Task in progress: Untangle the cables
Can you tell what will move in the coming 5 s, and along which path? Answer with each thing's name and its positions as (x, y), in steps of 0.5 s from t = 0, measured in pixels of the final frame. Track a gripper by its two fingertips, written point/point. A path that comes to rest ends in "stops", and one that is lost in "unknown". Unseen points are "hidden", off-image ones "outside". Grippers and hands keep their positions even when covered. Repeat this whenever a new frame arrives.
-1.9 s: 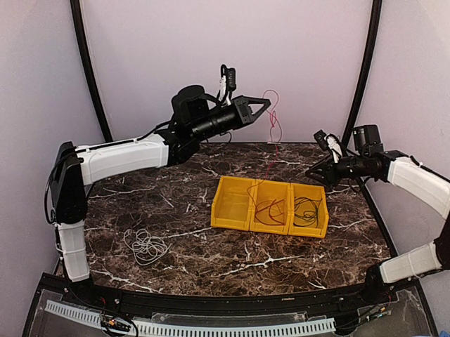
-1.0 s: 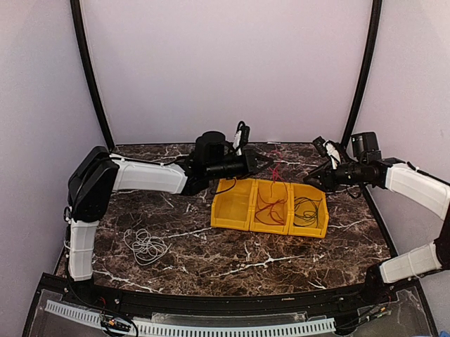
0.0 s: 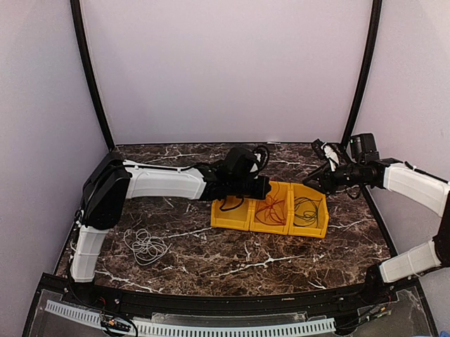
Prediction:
white cable: (146, 246) (146, 246) (146, 246) (146, 246) (146, 246) (146, 246) (146, 246) (146, 246) (147, 245) (162, 215) (169, 191)
white cable: (147, 247) (147, 247) (147, 247) (147, 247) (147, 247) (147, 247) (147, 247) (147, 247) (148, 246) (164, 218) (174, 206)
white cable: (148, 246) (148, 246) (148, 246) (148, 246) (148, 246) (148, 246) (148, 246) (148, 246) (149, 246) (165, 218) (175, 206)
robot's left gripper: (269, 189)/(269, 189) (268, 192)/(268, 192) (269, 192)/(272, 193) (257, 187)/(267, 190) (222, 177)/(235, 182) (160, 213)/(174, 217) (131, 225)/(143, 231) (139, 229)/(147, 235) (140, 233)/(143, 235) (150, 201)/(150, 201) (154, 162)/(154, 162)
robot's right gripper: (304, 182)/(309, 176) (304, 183)/(309, 178) (304, 183)/(309, 177) (304, 183)/(309, 178) (304, 183)/(309, 178) (303, 184)/(308, 178) (302, 185)/(306, 179) (302, 185)/(307, 179) (302, 185)/(307, 179) (296, 185)/(300, 179) (225, 174)/(229, 160)

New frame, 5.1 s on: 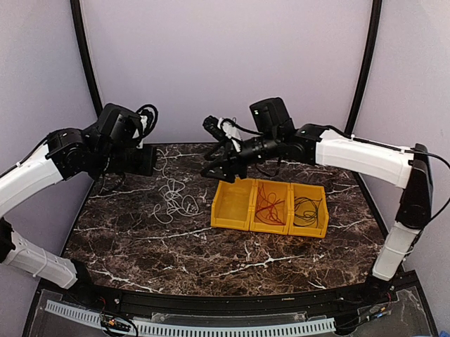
white cable: (170, 186) (167, 178) (136, 160) (93, 80) (155, 96) (172, 133) (188, 165) (206, 180) (208, 160) (213, 158) (225, 189)
white cable: (175, 205) (174, 210) (166, 223) (153, 239) stops
white cable: (176, 205) (176, 211) (169, 223) (160, 239) stops
robot's left gripper: (156, 159)/(156, 159) (144, 146)/(145, 146) (133, 124)/(133, 124) (65, 11)/(65, 11) (113, 35)/(113, 35) (140, 75)/(140, 75) (176, 111)/(176, 111) (206, 133)/(206, 133) (207, 112)/(207, 112) (204, 107)/(204, 107) (226, 145)/(226, 145)
robot's right gripper: (202, 174)/(206, 159) (163, 183)/(168, 174) (146, 201)/(146, 201) (164, 243)/(166, 241) (164, 232)/(168, 226) (201, 193)/(205, 183) (280, 174)/(286, 165) (305, 174)/(312, 168) stops

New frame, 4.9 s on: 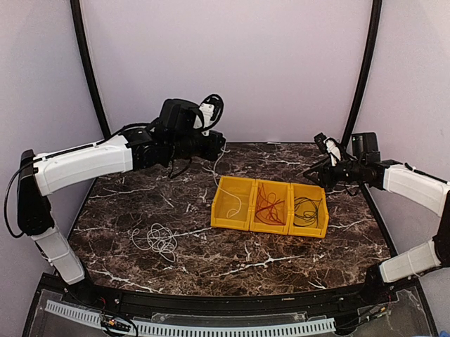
white cable: (224, 187) (230, 200) (230, 207) stops
white cable: (155, 241) (155, 241) (155, 241) (155, 241) (155, 241) (155, 241) (155, 241) (161, 219) (165, 198) (156, 184) (135, 152)
white cable: (160, 239) (160, 239) (160, 239) (160, 239) (160, 239) (160, 239) (160, 239) (171, 233) (182, 227) (179, 227) (165, 227)
robot's left gripper: (224, 141)/(224, 141) (235, 167)/(235, 167) (239, 195)/(239, 195) (228, 182)/(240, 185) (171, 196)/(182, 198) (124, 235)/(136, 234) (131, 235)/(133, 235) (141, 194)/(141, 194) (149, 166)/(149, 166) (144, 145)/(144, 145) (120, 94)/(120, 94)
robot's right gripper: (304, 174)/(311, 168) (304, 175)/(311, 169) (304, 175)/(311, 169) (304, 176)/(311, 169) (303, 175)/(309, 168) (294, 182)/(299, 174) (295, 183)/(300, 175) (272, 187)/(276, 177) (190, 184)/(193, 168) (164, 211)/(165, 208) (145, 202)/(145, 201)

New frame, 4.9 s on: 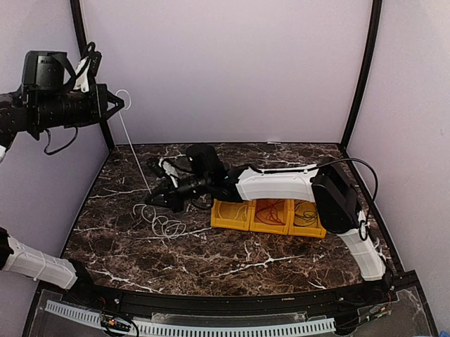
white cable: (139, 163) (109, 75) (134, 98) (163, 119) (197, 137) (223, 151) (235, 165) (238, 182) (240, 197) (237, 202) (236, 206)
white cable: (167, 226) (153, 237) (153, 234) stops
robot's left gripper: (122, 102)/(122, 102) (86, 15)/(86, 15) (119, 49)/(119, 49) (134, 62)/(134, 62) (181, 91)/(181, 91) (217, 108)/(217, 108) (227, 122)/(227, 122) (230, 152)/(231, 152) (232, 179)/(232, 179) (221, 169)/(221, 169) (239, 182)/(239, 182)
robot's right gripper: (149, 205)/(149, 205) (161, 243)/(163, 240) (172, 246)/(175, 242) (202, 248)/(203, 238) (274, 186)/(278, 177) (312, 171)/(318, 166) (311, 172)/(317, 167) (309, 174)/(316, 169) (309, 175)/(315, 170) (308, 178)/(314, 174) (307, 179)/(314, 174)

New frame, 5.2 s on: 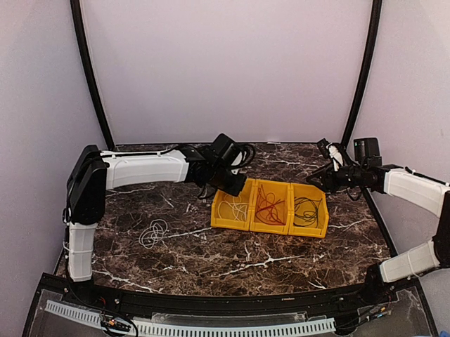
white cable: (153, 233) (153, 233) (153, 233) (153, 233) (153, 233) (157, 227) (170, 203) (171, 183) (170, 173) (165, 166) (161, 168)
robot's left gripper: (240, 186)/(240, 186) (231, 189)/(239, 193) (204, 181)/(216, 185) (151, 218)/(161, 220) (148, 223)/(156, 222) (158, 226)/(158, 226) (168, 189)/(168, 189) (162, 165)/(162, 165) (161, 152)/(161, 152) (158, 142)/(158, 142) (155, 132)/(155, 132)
robot's right gripper: (307, 179)/(314, 174) (307, 180)/(313, 175) (307, 181)/(313, 176) (307, 181)/(313, 175) (307, 180)/(313, 175) (307, 181)/(312, 175) (272, 180)/(276, 170) (213, 203)/(216, 191) (189, 196)/(192, 186) (173, 202)/(175, 194) (164, 185)/(164, 184)

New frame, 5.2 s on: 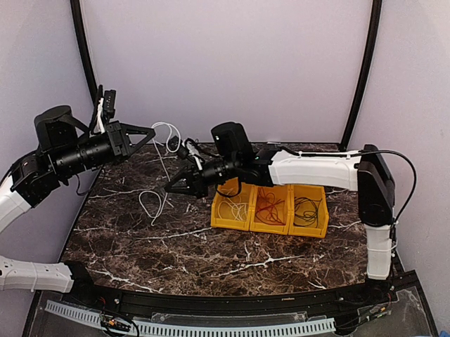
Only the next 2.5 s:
white cable: (160, 171) (172, 199) (209, 198) (231, 191) (236, 198) (233, 200)
robot's left gripper: (154, 132)/(154, 132) (147, 165)/(147, 165) (188, 180)/(188, 180) (230, 175)/(230, 175) (240, 179)/(240, 179) (238, 183)/(241, 183)
robot's right gripper: (166, 190)/(167, 190) (194, 210)/(194, 210) (234, 188)/(234, 188) (244, 198)/(249, 192) (277, 189)/(284, 180) (314, 172)/(324, 166)

